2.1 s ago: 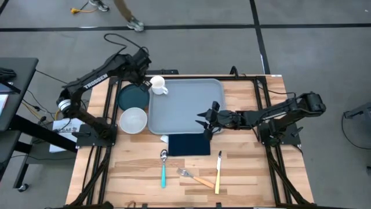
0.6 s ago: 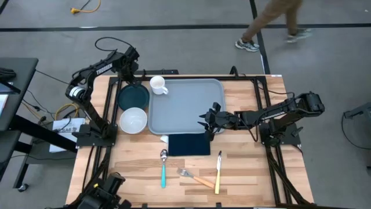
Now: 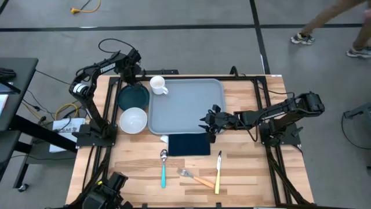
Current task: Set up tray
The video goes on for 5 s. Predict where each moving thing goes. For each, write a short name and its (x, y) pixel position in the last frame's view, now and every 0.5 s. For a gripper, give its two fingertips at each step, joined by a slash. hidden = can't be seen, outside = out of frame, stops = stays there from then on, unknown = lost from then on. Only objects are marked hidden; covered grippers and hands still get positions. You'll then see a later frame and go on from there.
dark teal plate: (133, 97) (133, 97) (133, 97) (133, 97) (133, 97) (134, 96) (135, 95) (136, 94) (134, 92) (131, 86) (130, 78)
robot's left gripper: (129, 83)/(131, 85) (128, 87)/(130, 89) (127, 86)/(129, 88) (126, 86)/(128, 88) (127, 84)/(129, 86) (127, 85)/(129, 87) (127, 86)/(127, 86) (127, 86)/(127, 86) (125, 81)/(125, 81) (120, 74)/(120, 74) (118, 66)/(118, 66)

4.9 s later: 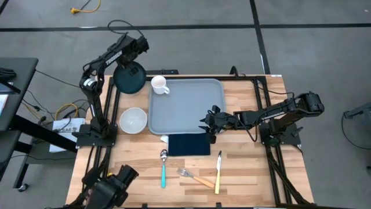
dark teal plate: (130, 78) (131, 77) (134, 73) (156, 78) (168, 99) (170, 107) (169, 106) (168, 111) stops
robot's left gripper: (119, 65)/(119, 65) (120, 64)/(120, 64) (117, 60)/(117, 60) (137, 70)/(137, 70) (150, 88)/(150, 88) (155, 97)/(155, 97) (154, 98)/(154, 98) (155, 102)/(155, 102) (153, 102)/(153, 102) (153, 101)/(153, 101) (154, 99)/(154, 99)

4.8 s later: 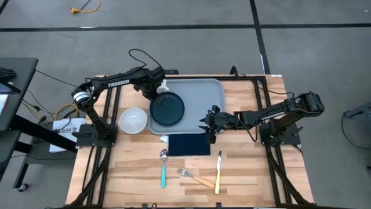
robot's left gripper: (154, 99)/(154, 99) (154, 99)/(154, 99) (153, 98)/(155, 99) (153, 96)/(155, 98) (147, 102)/(149, 104) (146, 124)/(147, 127) (141, 139)/(141, 142) (136, 133)/(137, 136) stops

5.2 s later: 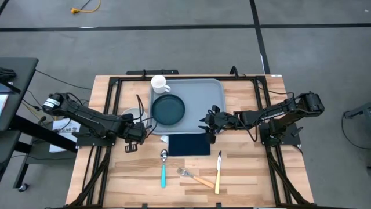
robot's left gripper: (134, 133)/(135, 136) (133, 132)/(134, 135) (133, 132)/(134, 135) (131, 131)/(132, 134) (133, 129)/(133, 131) (135, 127)/(135, 130) (135, 123)/(135, 126) (134, 124)/(135, 128) (134, 124)/(135, 129) (131, 124)/(132, 130) (131, 124)/(132, 129)

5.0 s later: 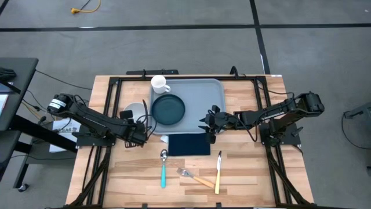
white bowl: (136, 116) (132, 111) (145, 104) (158, 100) (163, 99) (163, 99) (165, 106) (166, 107) stops
robot's left gripper: (131, 124)/(132, 129) (130, 125)/(130, 125) (146, 119)/(146, 119) (158, 115)/(158, 115) (162, 116)/(162, 116) (163, 117)/(163, 117) (163, 117)/(163, 117) (164, 117)/(163, 118) (164, 117)/(164, 118) (164, 117)/(164, 118) (161, 115)/(161, 116)

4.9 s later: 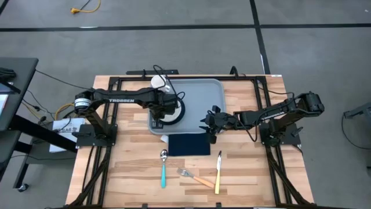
navy folded napkin: (189, 145) (189, 145) (189, 145) (189, 145) (189, 145) (189, 145) (189, 145) (187, 145) (189, 145) (195, 142) (208, 138)
robot's left gripper: (162, 114)/(162, 115) (168, 128)/(168, 129) (165, 140)/(165, 141) (165, 136)/(166, 137) (163, 143)/(163, 144) stops
robot's right gripper: (199, 127)/(200, 122) (201, 135)/(201, 130) (206, 145)/(206, 140) (209, 152)/(208, 147) (206, 150)/(206, 145) (201, 155)/(201, 149) (205, 155)/(205, 150) (204, 156)/(203, 153) (208, 146)/(208, 146) (212, 131)/(212, 131) (227, 125)/(227, 125)

